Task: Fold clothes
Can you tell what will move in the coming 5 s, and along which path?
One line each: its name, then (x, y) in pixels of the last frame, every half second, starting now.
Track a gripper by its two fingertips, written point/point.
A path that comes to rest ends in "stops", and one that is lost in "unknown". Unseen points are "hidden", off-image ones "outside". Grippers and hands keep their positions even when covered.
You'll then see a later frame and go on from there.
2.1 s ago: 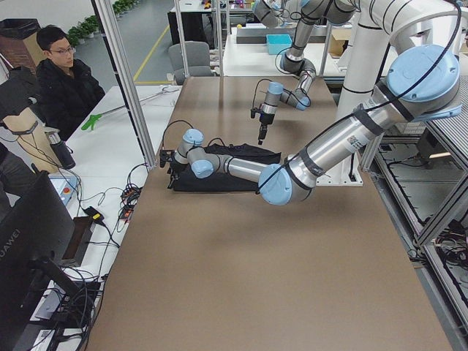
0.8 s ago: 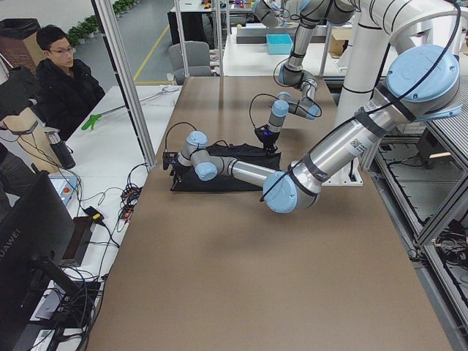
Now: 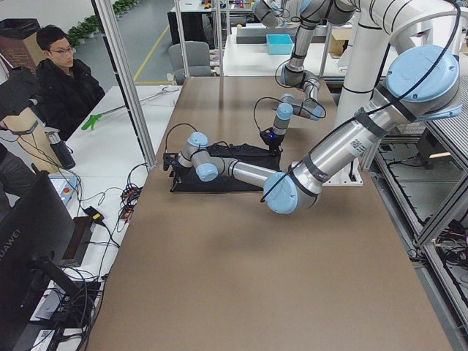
black garment: (229, 169) (230, 168) (232, 167) (233, 167) (233, 167) (233, 167) (233, 167) (234, 166) (237, 165) stops
left gripper: (170, 192)/(173, 191) (172, 192)/(174, 191) (173, 191)/(175, 190) (175, 190)/(177, 189) (178, 188)/(179, 186) (179, 188)/(181, 186) (180, 190)/(182, 189) (180, 192)/(183, 191) (180, 193)/(186, 191) stops
right gripper: (274, 156)/(280, 154) (275, 152)/(280, 150) (276, 148)/(281, 146) (277, 147)/(281, 145) (278, 149)/(282, 147) (278, 150)/(282, 147) (278, 147)/(281, 145) (277, 145)/(282, 143) (278, 143)/(284, 139) (274, 143)/(281, 138) (265, 144)/(271, 140)

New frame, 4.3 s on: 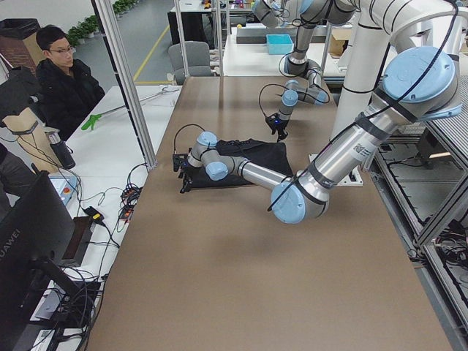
right gripper: (278, 142)/(285, 137) (269, 144)/(276, 140) (259, 145)/(266, 142) (250, 147)/(256, 144) (246, 145)/(251, 142) (243, 143)/(247, 140) (236, 142)/(240, 139) (229, 142)/(233, 139) (222, 142)/(226, 139) (222, 141)/(225, 139) (244, 140)/(247, 139)

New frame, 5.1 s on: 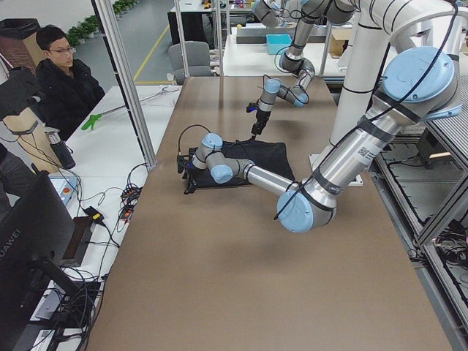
left gripper: (184, 194)/(192, 192) (184, 194)/(192, 193) (184, 195)/(192, 194) (184, 196)/(192, 194) (184, 196)/(192, 194) (189, 194)/(197, 192) (211, 184)/(218, 181) (233, 179)/(240, 175) (256, 182)/(263, 180) (278, 185)/(285, 184) (296, 185)/(302, 185)
right gripper: (252, 140)/(254, 139) (261, 143)/(266, 142) (271, 146)/(277, 145) (275, 146)/(280, 146) (277, 146)/(281, 146) (280, 145)/(283, 146) (284, 142)/(287, 142) (287, 140)/(290, 140) stops

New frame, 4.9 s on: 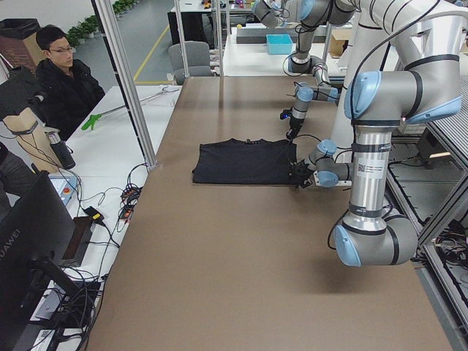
black garment: (245, 162) (246, 162) (247, 161) (244, 161) (236, 162) (228, 162) (222, 163) stops
left gripper: (296, 187)/(303, 187) (296, 180)/(301, 180) (295, 172)/(298, 172) (283, 170)/(286, 170) (251, 172)/(254, 172) (219, 175)/(222, 175) (194, 177)/(197, 177) (190, 181)/(193, 179) (197, 174)/(202, 173) (205, 167)/(210, 166) (194, 177)/(199, 176)
right gripper: (287, 140)/(290, 140) (287, 137)/(290, 138) (287, 135)/(290, 135) (278, 134)/(281, 135) (252, 134)/(255, 135) (226, 134)/(229, 135) (205, 135)/(208, 135) (198, 134)/(200, 135) (198, 131)/(201, 131) (199, 128)/(202, 126) (200, 124)/(203, 123)

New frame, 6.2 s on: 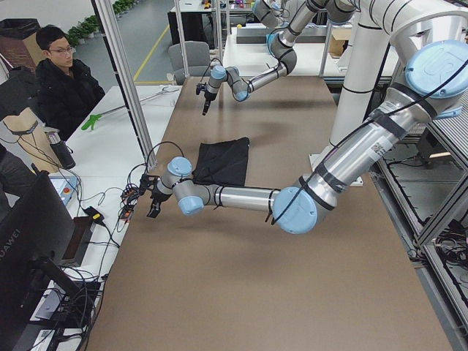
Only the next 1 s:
left gripper: (148, 216)/(154, 217) (143, 272)/(149, 274) (139, 327)/(144, 331)
right gripper: (203, 115)/(205, 115) (211, 98)/(215, 97) (220, 82)/(225, 80)

